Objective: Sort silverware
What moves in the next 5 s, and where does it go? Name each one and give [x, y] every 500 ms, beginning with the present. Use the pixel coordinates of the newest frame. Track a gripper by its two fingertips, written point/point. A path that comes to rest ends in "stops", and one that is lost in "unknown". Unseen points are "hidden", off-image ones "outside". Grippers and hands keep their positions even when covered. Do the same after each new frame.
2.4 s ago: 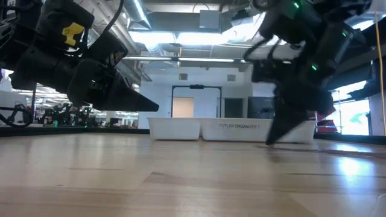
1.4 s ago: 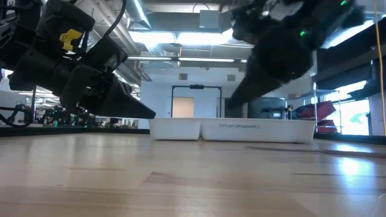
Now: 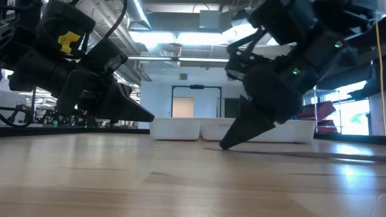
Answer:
metal table knife: [296, 154] [292, 155] [291, 155] [291, 155] [291, 155] [291, 155] [291, 155] [291, 155] [291, 155] [293, 155] [280, 137]
robot's left gripper: [153, 120]/[153, 120] [170, 99]/[170, 99] [221, 117]/[221, 117] [249, 114]/[249, 114] [247, 120]/[247, 120] [247, 120]/[247, 120] [246, 121]/[246, 121] [244, 125]/[244, 125] [244, 125]/[244, 125] [257, 93]/[257, 93] [260, 58]/[260, 58]
robot's right gripper: [225, 151]/[225, 151] [210, 76]/[210, 76] [328, 64]/[328, 65] outside/[381, 95] outside/[352, 155] [366, 170]/[344, 161] [342, 179]/[331, 171] [342, 181]/[333, 173] [337, 177]/[334, 173] [334, 173]/[332, 171] [316, 144]/[315, 143]

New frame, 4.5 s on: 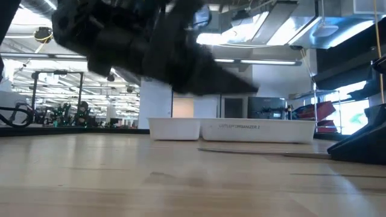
metal table knife: [293, 155] [280, 137] [250, 95] [226, 79] [214, 94] [211, 108] hidden hidden hidden hidden hidden
white cutlery organizer tray: [232, 130] [232, 130] [232, 130] [232, 130] [232, 130] [232, 130] [232, 130] [232, 130] [229, 130] [217, 129] [209, 129]
robot's left gripper: [257, 93]/[257, 93] [260, 58]/[260, 58] [242, 2]/[242, 2] [204, 14]/[204, 14] [179, 49]/[179, 49] [175, 60]/[175, 60] [174, 78]/[174, 78] [182, 103]/[182, 103] [165, 126]/[165, 126] [134, 131]/[134, 131] [139, 79]/[139, 79]
robot's right gripper: [334, 173]/[332, 171] [316, 144]/[315, 143] [280, 89]/[279, 89] [241, 76]/[242, 76] [227, 88]/[228, 88] [219, 103]/[219, 103] [218, 116]/[219, 116] [212, 94]/[214, 95] [219, 68]/[221, 69] [221, 69]/[222, 70] [218, 41]/[218, 43]

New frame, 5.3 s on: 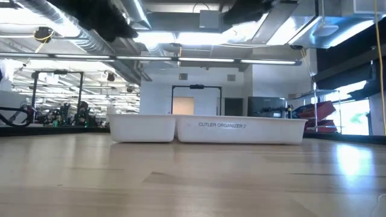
robot's left gripper: [138, 35]/[138, 35] [121, 16]/[121, 16] [103, 19]/[103, 19] [101, 31]/[101, 31] [104, 37]/[104, 37] [105, 54]/[105, 54] [108, 55]/[108, 55] [101, 57]/[101, 57] stops
robot's right gripper: [223, 21]/[224, 25] [275, 37]/[271, 43] [295, 42]/[290, 50] [304, 41]/[304, 42] [307, 47]/[307, 47] [304, 52]/[304, 52] stops

